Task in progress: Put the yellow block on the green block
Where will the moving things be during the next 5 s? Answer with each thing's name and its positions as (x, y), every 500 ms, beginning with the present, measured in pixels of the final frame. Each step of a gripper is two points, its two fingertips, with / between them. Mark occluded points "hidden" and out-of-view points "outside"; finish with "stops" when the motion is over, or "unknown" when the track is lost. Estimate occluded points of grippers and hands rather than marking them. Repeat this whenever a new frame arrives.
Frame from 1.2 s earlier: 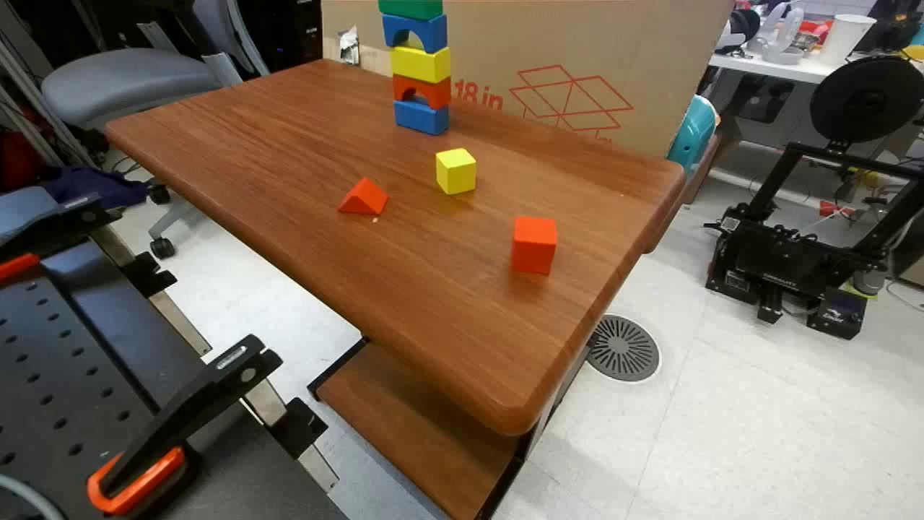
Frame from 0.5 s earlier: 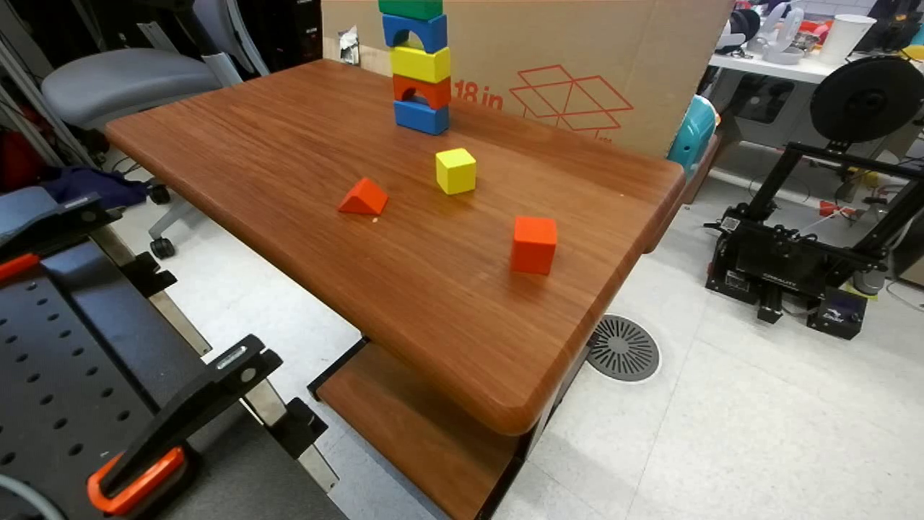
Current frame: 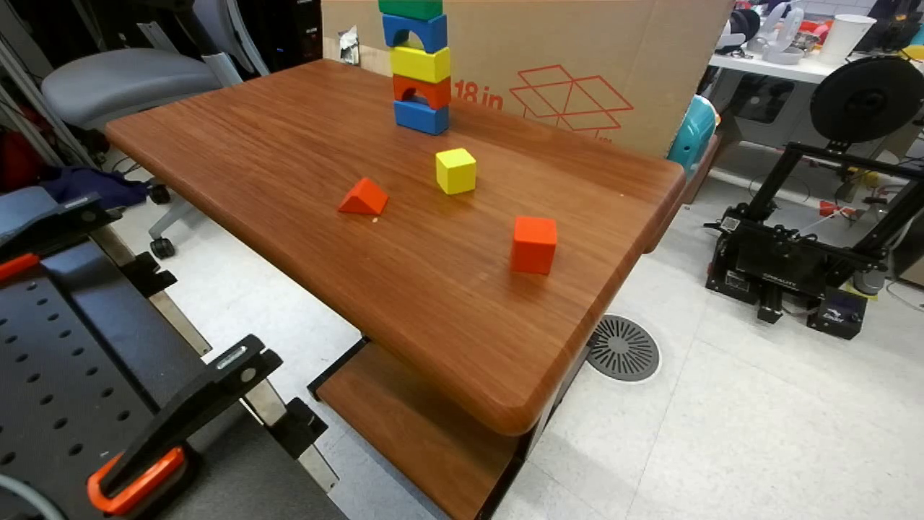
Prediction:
gripper: outside outside outside (361, 32)/outside (451, 146)/(392, 90) (479, 161)/(430, 110) (484, 178)/(440, 131) (482, 186)/(439, 141) (474, 188)/(444, 160) (464, 177)/(449, 162) (456, 70)/(439, 56)

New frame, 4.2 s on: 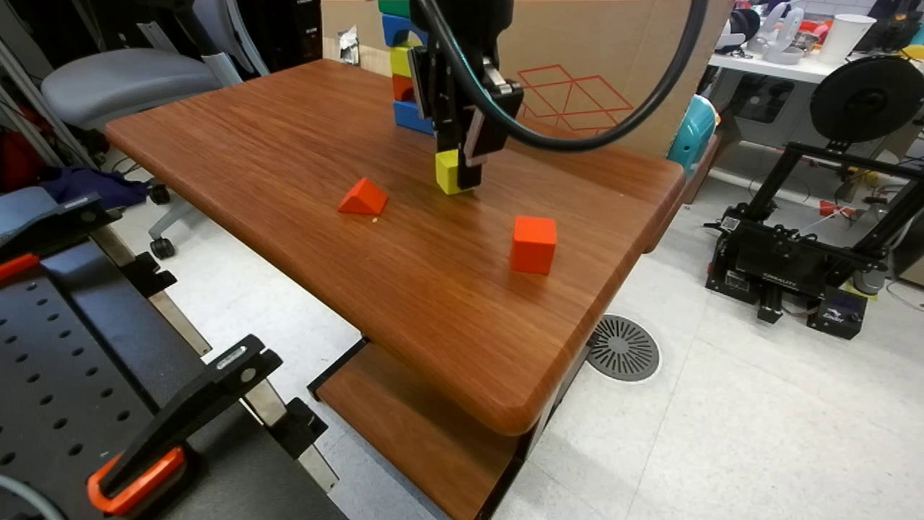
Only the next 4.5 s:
gripper: (469, 186)/(448, 167) (458, 153)/(442, 138) (460, 5)/outside outside outside outside outside outside outside outside

